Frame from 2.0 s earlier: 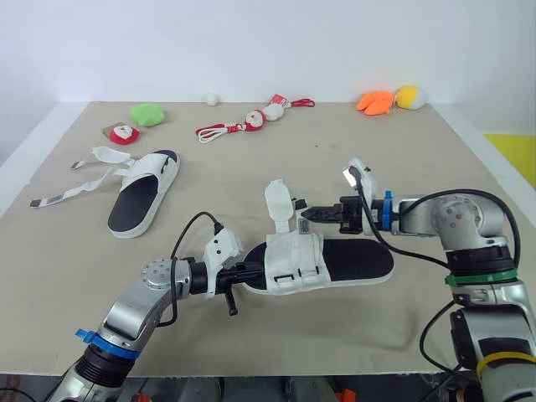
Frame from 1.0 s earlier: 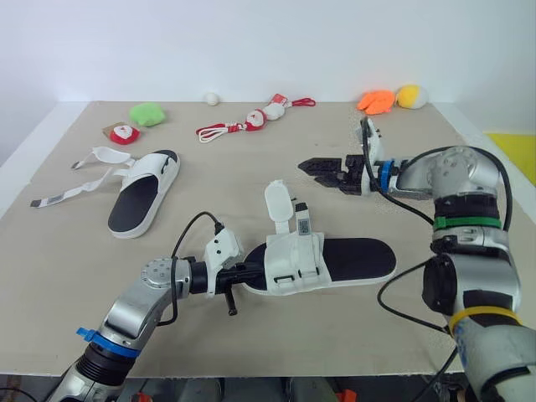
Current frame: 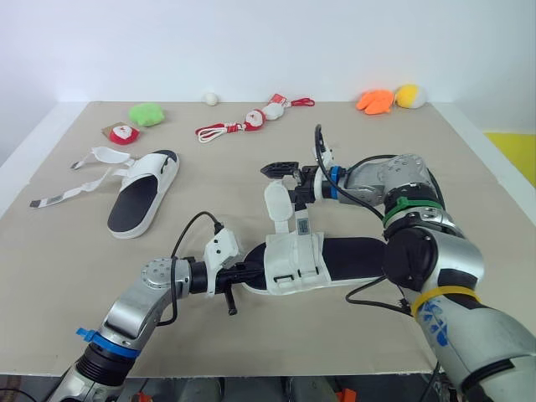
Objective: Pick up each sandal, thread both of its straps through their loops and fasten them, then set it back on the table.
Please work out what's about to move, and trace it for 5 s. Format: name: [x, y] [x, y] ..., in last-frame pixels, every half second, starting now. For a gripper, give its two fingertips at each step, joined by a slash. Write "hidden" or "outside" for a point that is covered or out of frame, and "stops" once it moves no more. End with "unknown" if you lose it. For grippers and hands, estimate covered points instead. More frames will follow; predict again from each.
right gripper: [260, 171]/[277, 195] [262, 180]/[267, 183] [258, 203]/[262, 206] [258, 243]/[261, 246] [262, 263]/[265, 260] [271, 298]/[276, 279] [275, 321]/[280, 294] [262, 295]/[266, 291] [268, 261]/[271, 260] [274, 244]/[278, 243] [278, 252]/[281, 252]

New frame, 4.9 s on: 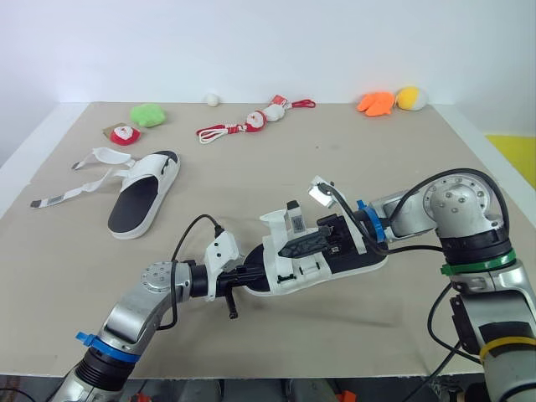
right gripper: [278, 253]/[281, 252] [278, 250]/[281, 250] [277, 257]/[281, 256] [281, 268]/[284, 266] [285, 281]/[291, 265] [306, 294]/[310, 268] [303, 278]/[305, 255] [299, 323]/[307, 296] [276, 322]/[286, 293] [280, 305]/[286, 288] [280, 306]/[287, 289]

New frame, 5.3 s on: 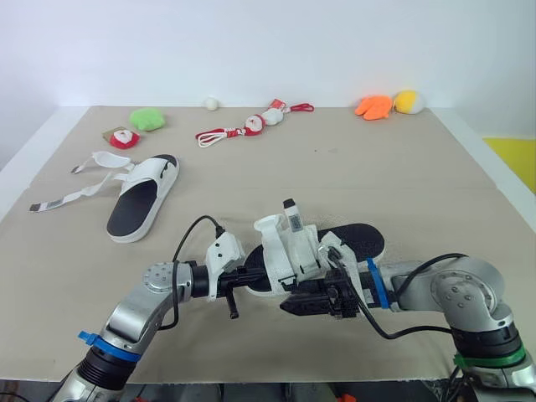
white and black strap sandal: [313, 257] [308, 252] [309, 253] [310, 254] [311, 254] [311, 254] [311, 254] [311, 254] [310, 253] [308, 249] [306, 246]
right gripper: [280, 307]/[287, 290] [279, 294]/[284, 290] [291, 315]/[295, 310] [304, 335]/[307, 330] [327, 348]/[324, 323] [345, 339]/[336, 295] [325, 295]/[325, 273] [303, 305]/[315, 315] [292, 297]/[296, 299] [280, 268]/[284, 269] [268, 239]/[271, 238]

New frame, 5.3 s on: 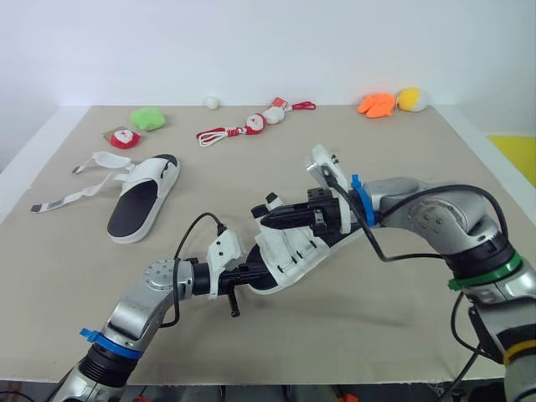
white and black strap sandal: [305, 245] [306, 246] [306, 246] [306, 246] [307, 247] [304, 247] [296, 250] [298, 242] [309, 211] [321, 180] [410, 198]
left gripper: [271, 269]/[270, 276] [271, 271]/[270, 277] [271, 271]/[270, 277] [271, 271]/[270, 277] [274, 271]/[272, 277] [273, 276]/[262, 270] [266, 272]/[244, 245] [262, 250]/[240, 219] [267, 237]/[245, 207] [273, 225]/[250, 194] [279, 224]/[258, 194]
right gripper: [260, 221]/[264, 219] [260, 221]/[263, 219] [259, 222]/[262, 220] [260, 224]/[263, 222] [255, 229]/[258, 219] [270, 201]/[286, 192] [300, 208]/[314, 217] [298, 212]/[308, 222] [306, 185]/[313, 194] [313, 158]/[318, 166] [418, 171]/[422, 176]

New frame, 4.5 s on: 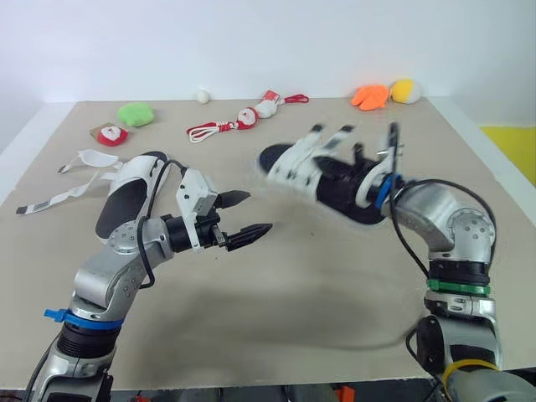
white and black strap sandal: [321, 180] [410, 198] stops
white and black strap sandal: [141, 192] [141, 192] [141, 192] [141, 192] [141, 192] [141, 192] [157, 195] [198, 204] [214, 249] [216, 259] [216, 259]
left gripper: [273, 225]/[250, 194] [279, 224]/[258, 194] [276, 229]/[255, 199] [259, 214]/[235, 185] [206, 192]/[194, 181] [154, 169]/[152, 177] [145, 163]/[148, 179] [201, 182]/[199, 190] [222, 240]/[218, 242] [224, 245]/[220, 242] [200, 255]/[196, 220]
right gripper: [313, 158]/[318, 166] [418, 171]/[422, 176] [421, 164]/[430, 179] [388, 110]/[402, 137] [343, 140]/[358, 139] [299, 170]/[313, 142] [274, 185]/[289, 142] [279, 178]/[295, 135] [287, 180]/[303, 137] [289, 181]/[306, 138] [298, 207]/[306, 177]

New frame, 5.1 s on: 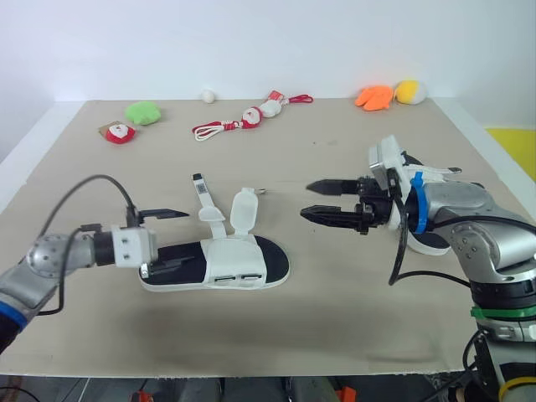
left gripper: [194, 258]/[190, 215] [202, 234]/[194, 214] [210, 210]/[198, 212] [212, 197]/[198, 213] [215, 193]/[201, 213] [217, 185]/[207, 200] [227, 192]/[223, 193] [241, 219]/[237, 216] [225, 262]/[219, 256] [195, 262]/[182, 247] [171, 284]/[164, 267]
right gripper: [300, 214]/[306, 187] [287, 231]/[291, 217] [273, 248]/[277, 247] [264, 261]/[266, 268] [263, 262]/[266, 269] [262, 262]/[265, 269] [263, 264]/[266, 271] [264, 268]/[266, 273] [261, 268]/[264, 274] [258, 267]/[260, 273] [255, 267]/[257, 273]

